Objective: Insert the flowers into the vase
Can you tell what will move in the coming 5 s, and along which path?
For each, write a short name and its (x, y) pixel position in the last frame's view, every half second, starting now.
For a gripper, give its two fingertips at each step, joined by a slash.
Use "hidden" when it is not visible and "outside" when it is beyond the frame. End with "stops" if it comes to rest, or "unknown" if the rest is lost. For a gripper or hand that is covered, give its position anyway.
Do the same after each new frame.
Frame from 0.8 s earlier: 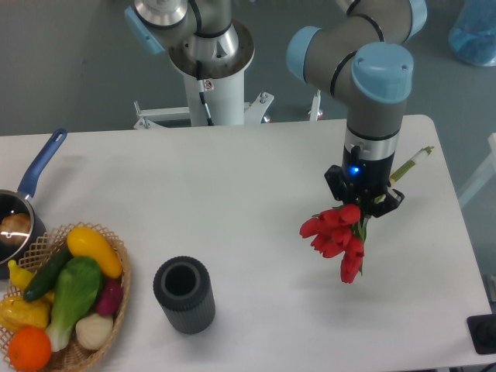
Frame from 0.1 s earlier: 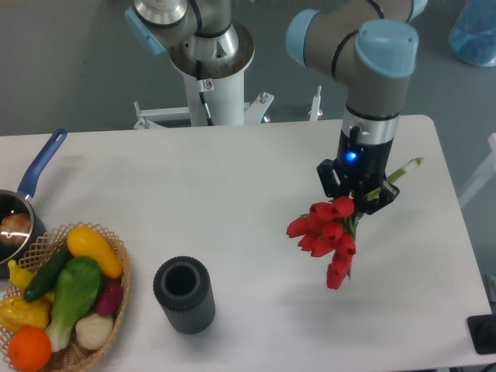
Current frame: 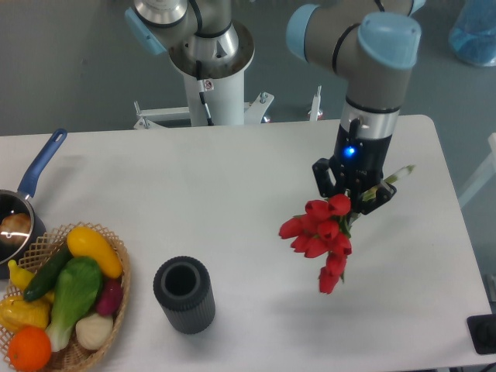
red tulip bouquet: (329, 229) (274, 232) (196, 222) (171, 231) (147, 240) (135, 251) (133, 264) (131, 276) (141, 289) (149, 296) (153, 296)
gripper: (342, 221)/(342, 221) (285, 226)/(285, 226) (205, 224)/(205, 224) (175, 211)/(175, 211) (153, 242)/(153, 242) (144, 246)/(144, 246) (147, 258)/(147, 258) (136, 271)/(136, 271) (148, 285)/(148, 285) (160, 296)/(160, 296) (164, 295)/(159, 289)

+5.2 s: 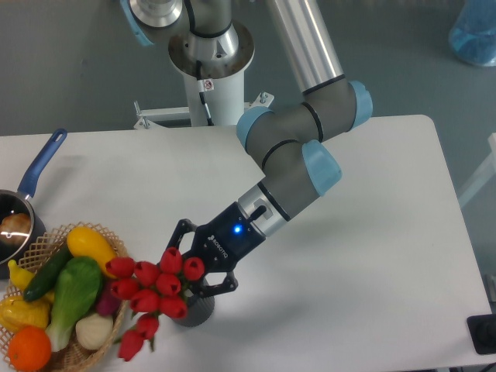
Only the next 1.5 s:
red tulip bouquet: (155, 295) (171, 277) stops
gripper: (168, 297)/(158, 285) (213, 293)/(178, 254) (259, 276)/(219, 241) (341, 251)/(298, 229)

